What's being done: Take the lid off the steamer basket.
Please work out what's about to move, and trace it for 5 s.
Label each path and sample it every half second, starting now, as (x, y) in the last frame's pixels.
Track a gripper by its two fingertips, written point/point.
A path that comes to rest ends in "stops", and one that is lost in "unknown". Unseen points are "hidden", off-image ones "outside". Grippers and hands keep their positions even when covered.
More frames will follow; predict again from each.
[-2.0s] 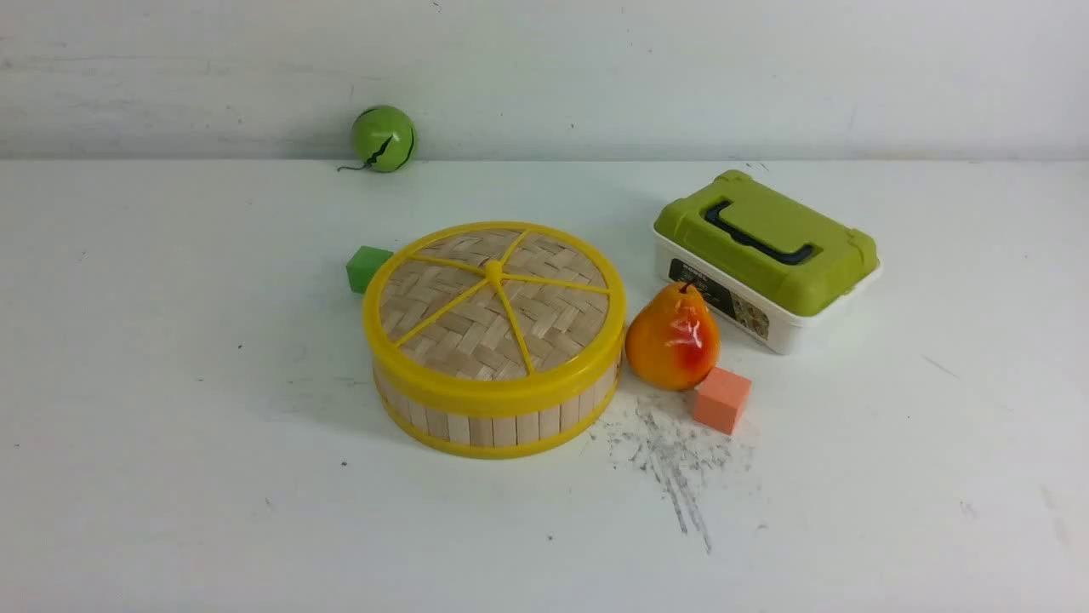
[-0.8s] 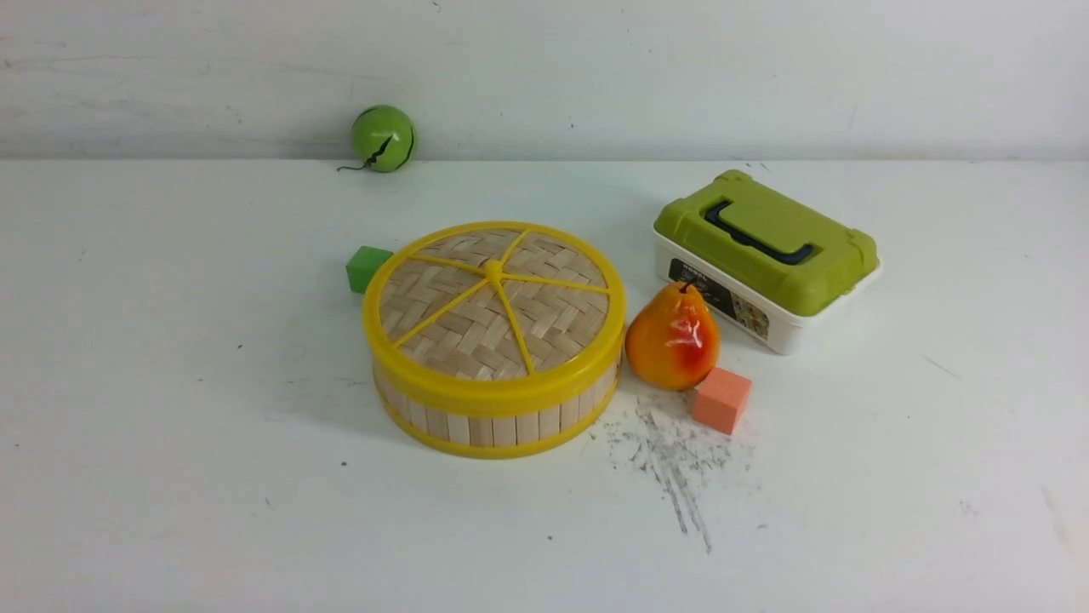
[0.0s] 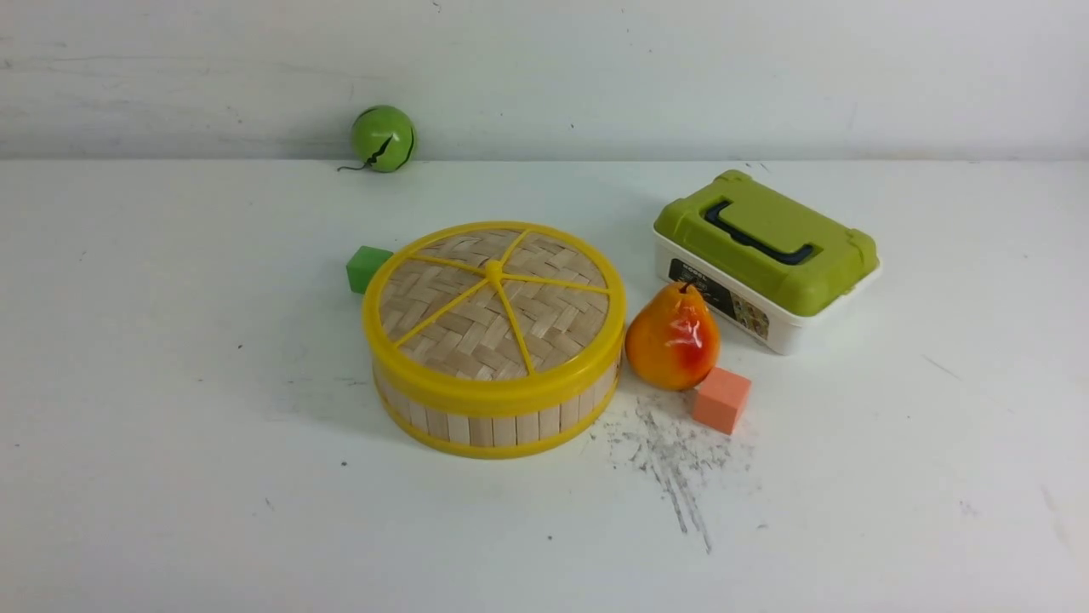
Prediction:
yellow-rimmed woven steamer lid: (495, 312) (495, 312) (495, 312) (495, 312) (495, 312) (495, 312) (495, 312) (495, 312) (410, 273) (303, 224) (196, 175)
robot's left gripper: outside outside outside (109, 449)/(109, 449) (432, 352)/(432, 352) (520, 239)/(520, 239) (476, 228)/(518, 238) (473, 260)/(518, 271) (491, 268)/(506, 271) (453, 89)/(470, 92) (177, 122)/(198, 122)

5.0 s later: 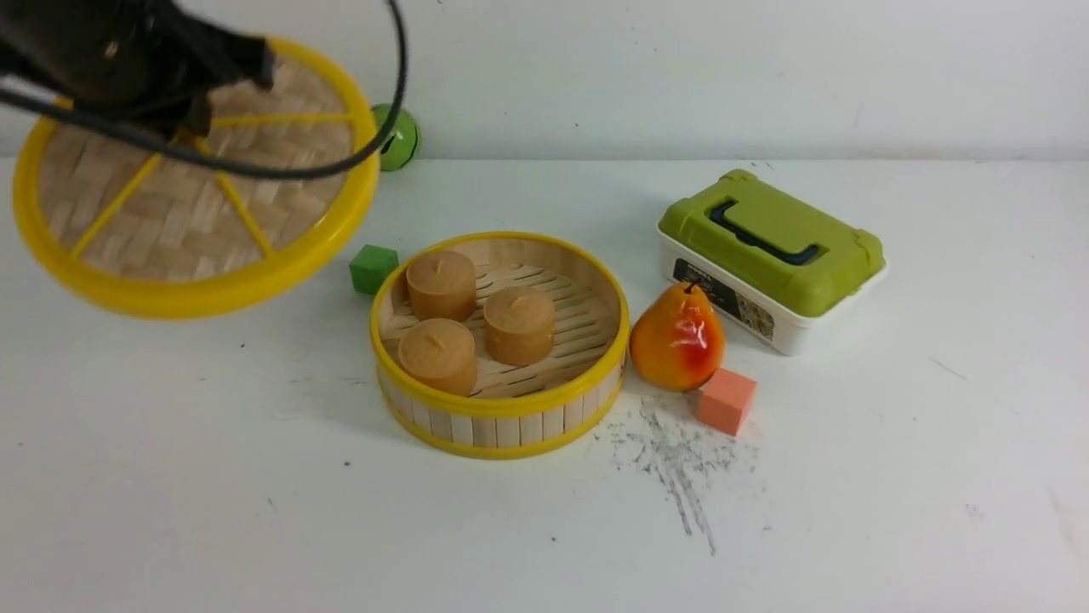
yellow-rimmed woven steamer lid: (196, 175) (207, 368) (230, 409) stops
robot's left gripper: (177, 122)/(198, 122) (196, 337)/(213, 334) (213, 368)/(239, 364) (91, 86)/(98, 85) outside outside outside outside outside stops

